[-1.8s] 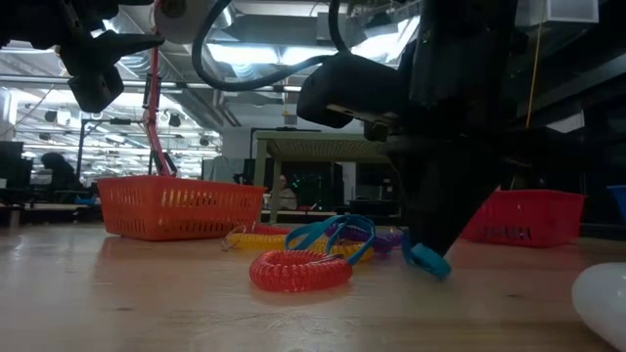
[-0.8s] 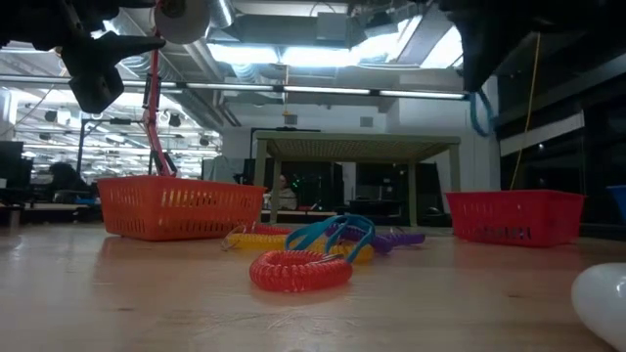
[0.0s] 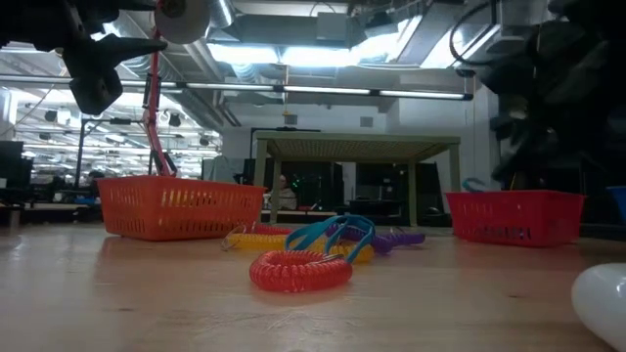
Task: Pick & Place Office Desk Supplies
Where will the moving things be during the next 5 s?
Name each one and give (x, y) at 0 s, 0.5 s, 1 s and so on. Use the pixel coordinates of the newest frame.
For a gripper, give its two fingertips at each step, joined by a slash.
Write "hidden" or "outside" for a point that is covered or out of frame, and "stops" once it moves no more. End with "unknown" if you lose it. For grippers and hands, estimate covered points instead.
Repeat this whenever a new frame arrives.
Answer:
blue rubber band: (479, 190) hidden hidden hidden (503, 149) (559, 179) (586, 209) (596, 232) (603, 246) stops
robot's left gripper: (163, 44)/(156, 10) (167, 53)/(163, 22) (167, 56)/(164, 24) (167, 56)/(163, 24) (163, 55)/(158, 22) stops
robot's right gripper: (483, 196)/(483, 196) (499, 217)/(499, 217) (501, 216)/(504, 218) (456, 152)/(481, 183) (454, 103)/(475, 127) (512, 179)/(546, 195) (549, 200)/(592, 212) (502, 155)/(536, 169) (578, 193)/outside (570, 239)/(608, 247) (587, 277)/outside

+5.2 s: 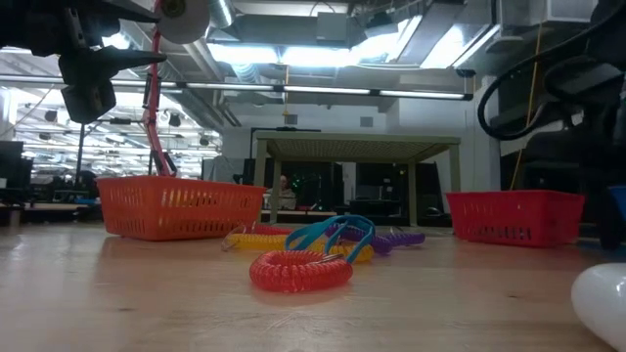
blue rubber band: (603, 246) (603, 247) (572, 207) (542, 166) (505, 146) hidden hidden hidden hidden hidden hidden
robot's left gripper: (163, 56)/(159, 23) (163, 56)/(159, 24) (163, 56)/(159, 24) (163, 56)/(158, 23) (162, 55)/(157, 22) (160, 53)/(155, 20) (161, 53)/(155, 20) (153, 31)/outside (167, 90)/(157, 59) (265, 150)/(261, 126) (285, 239)/(281, 234)
robot's right gripper: (592, 282)/outside (602, 277)/(603, 277) (606, 209)/(606, 209) (549, 132)/(549, 132) (517, 154)/(517, 154) (505, 206)/(505, 206) (495, 206)/(523, 215) (447, 144)/(485, 167) (381, 61)/(408, 90) outside outside

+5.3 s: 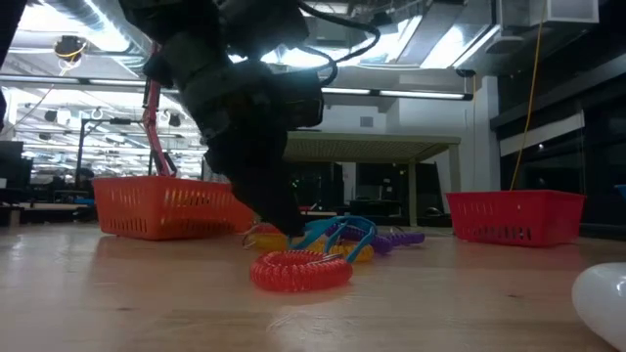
blue rubber band: (321, 233) (321, 233) (319, 233) (318, 231) (342, 158) (394, 56) (448, 66) (515, 78) (513, 125) (499, 178) hidden
blue rubber band: (350, 239) (350, 239) (350, 239) (350, 239) (381, 247) (434, 263) (445, 270) stops
robot's left gripper: (289, 236)/(287, 229) (295, 224)/(286, 219) (295, 230)/(291, 227) (290, 233)/(284, 232) (312, 190)/(312, 190) (358, 63)/(358, 63) (432, 49)/(432, 49) (488, 78)/(488, 78) (500, 107)/(500, 107) (490, 159)/(490, 159) (489, 161)/(493, 159)

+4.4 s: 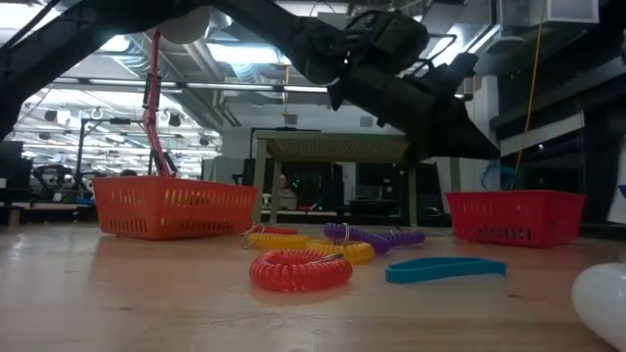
blue rubber band: (445, 270) (445, 270) (445, 270) (445, 270) (445, 270) (445, 270) (445, 270) (445, 270) (445, 270) (444, 271) (543, 87)
robot's left gripper: (493, 156)/(493, 156) (490, 161)/(491, 160) (492, 150)/(506, 138) outside outside (292, 19)/outside (405, 132)/(405, 115) (395, 222)/(393, 220) (399, 259)/(396, 262) (380, 299)/(378, 303) (512, 141)/(512, 141)

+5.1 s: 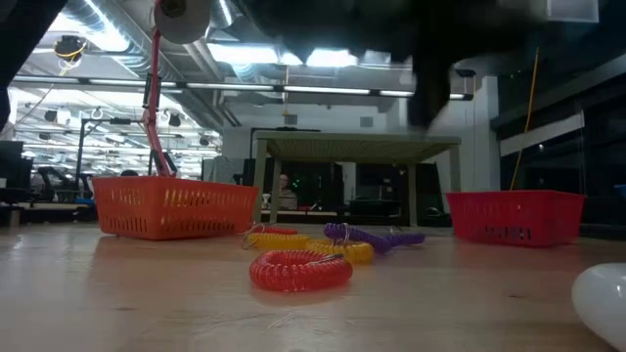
blue rubber band: (567, 41) (464, 59) (490, 74) (502, 105) (515, 135) hidden hidden hidden hidden hidden hidden
robot's left gripper: (537, 45)/(537, 45) (469, 37)/(469, 37) (490, 61)/(490, 61) (505, 131)/(505, 131) (504, 135)/(512, 128) outside outside outside outside outside outside
robot's right gripper: outside outside outside outside outside outside outside outside outside outside (317, 55)/(340, 86)

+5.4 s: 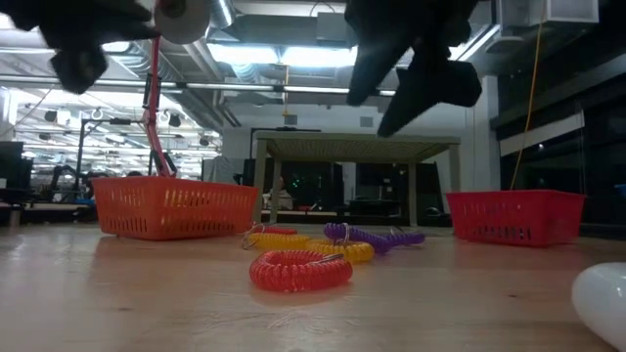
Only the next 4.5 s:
red spiral keychain: (300, 271) (300, 271) (300, 271) (300, 271) (308, 271) (312, 264) (301, 253) hidden hidden hidden
robot's left gripper: (153, 33)/(151, 21) (101, 53)/(96, 39) (110, 69)/(106, 57) (110, 67)/(106, 54) (110, 67)/(106, 55) (106, 65)/(101, 52) (107, 65)/(102, 52) (108, 58)/(103, 46) (108, 50)/(102, 37) (103, 30)/(96, 15)
robot's right gripper: (329, 125)/(361, 152) (344, 153)/(362, 176) (349, 167)/(338, 194) (180, 256)/(204, 267) (249, 252)/(266, 262) (252, 303)/(274, 300) (235, 282)/(238, 282) (212, 12)/(213, 13) outside outside

